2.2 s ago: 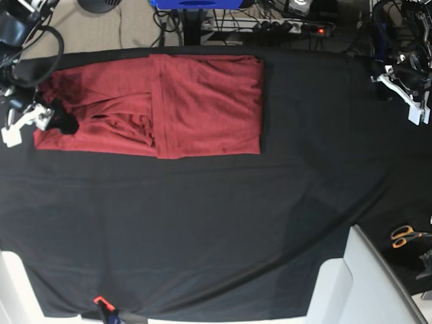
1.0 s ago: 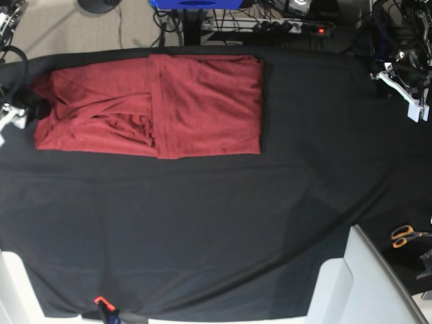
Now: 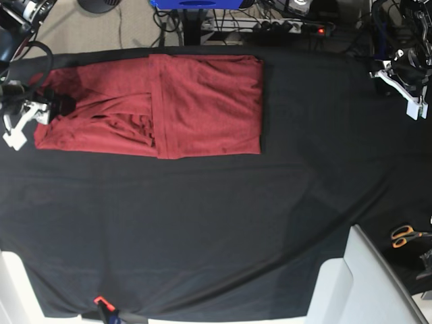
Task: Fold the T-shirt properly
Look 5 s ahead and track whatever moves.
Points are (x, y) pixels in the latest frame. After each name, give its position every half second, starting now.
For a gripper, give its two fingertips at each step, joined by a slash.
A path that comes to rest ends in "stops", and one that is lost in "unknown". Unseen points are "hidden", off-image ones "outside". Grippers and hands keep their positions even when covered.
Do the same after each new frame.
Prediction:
red T-shirt: (153, 107) (153, 107) (155, 107) (157, 107) (160, 107) (164, 107) (170, 107) (178, 107) (195, 107) (204, 107) (206, 106)
robot's right gripper: (72, 113)/(48, 105) (86, 120)/(63, 111) (90, 115)/(69, 109) (93, 114)/(72, 107) (94, 110)/(81, 106) (108, 112)/(103, 110) (90, 120)/(88, 120) (116, 124)/(113, 124) (155, 116)/(153, 116) (179, 129)/(177, 129) (201, 125)/(199, 125)

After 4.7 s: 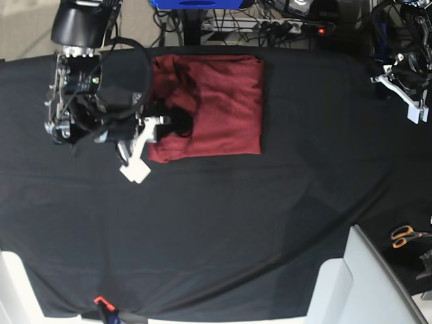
robot's left gripper: (381, 97)/(381, 97) (382, 103)/(382, 103) (374, 106)/(374, 106) (373, 105)/(373, 105) (373, 105)/(373, 105) (373, 106)/(373, 106) (374, 107)/(373, 107) (375, 105)/(375, 105) (375, 99)/(375, 99) (395, 91)/(395, 91) (398, 87)/(398, 87)
robot's right gripper: (189, 131)/(187, 130) (201, 125)/(199, 125) (205, 119)/(203, 118) (214, 115)/(212, 114) (238, 123)/(215, 115) (272, 122)/(247, 112) (282, 137)/(257, 124) (221, 135)/(220, 135) (213, 126)/(213, 126) (214, 135)/(214, 135) (212, 126)/(212, 125)

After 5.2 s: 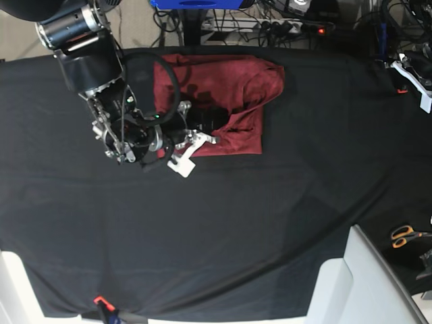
robot's left gripper: (397, 87)/(397, 87) (397, 86)/(397, 86) (375, 84)/(375, 84) (361, 115)/(361, 115) (363, 133)/(363, 133) (409, 80)/(409, 80) (408, 88)/(408, 88) (408, 87)/(408, 87) (389, 92)/(389, 92) (343, 113)/(323, 115) (311, 97)/(291, 98)
robot's right gripper: (223, 123)/(223, 123) (250, 141)/(250, 141) (200, 128)/(200, 128) (160, 101)/(160, 101) (180, 85)/(180, 85) (189, 90)/(188, 90) (178, 79)/(177, 79) (178, 71)/(178, 71) (185, 89)/(185, 89) (151, 83)/(151, 83) (152, 81)/(151, 81)

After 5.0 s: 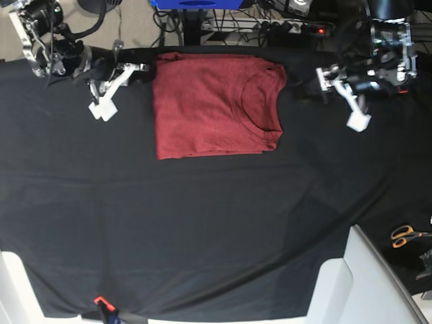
red T-shirt: (216, 105) (216, 105) (215, 105) (212, 106) (209, 106) (212, 108) (211, 114) (200, 121) (195, 122) (194, 124) (194, 128)
robot's left gripper: (311, 97)/(291, 98) (277, 104)/(256, 104) (254, 104)/(233, 103) (235, 110)/(215, 110) (224, 110)/(222, 110) (234, 107)/(232, 104) (227, 134)/(227, 130) (196, 142)/(197, 138) (196, 141)/(196, 137) (196, 167)/(197, 129) (196, 202)/(197, 157)
robot's right gripper: (152, 81)/(151, 81) (151, 82)/(151, 82) (141, 83)/(141, 83) (141, 83)/(141, 83) (114, 95)/(114, 95) (109, 90)/(109, 90) (109, 93)/(109, 93) (106, 89)/(106, 89) (99, 95)/(99, 95) stops

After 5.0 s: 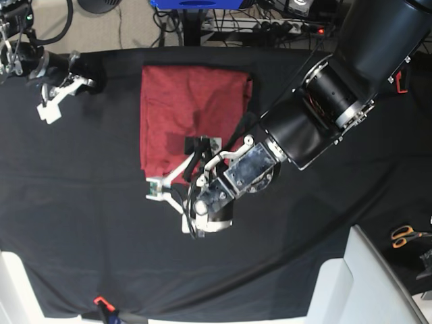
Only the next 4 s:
robot's left gripper: (196, 202)/(197, 157) (222, 133)/(221, 133) (218, 95)/(218, 95) (224, 90)/(224, 90) (234, 90)/(234, 90) (244, 97)/(244, 96) (287, 103)/(287, 103) (318, 10)/(317, 10) outside
robot's right gripper: (99, 94)/(99, 94) (99, 94)/(99, 94) (99, 93)/(99, 93) (100, 91)/(99, 91) (100, 94)/(100, 94) (101, 93)/(100, 93) (79, 115)/(78, 116) (32, 36)/(32, 36) outside

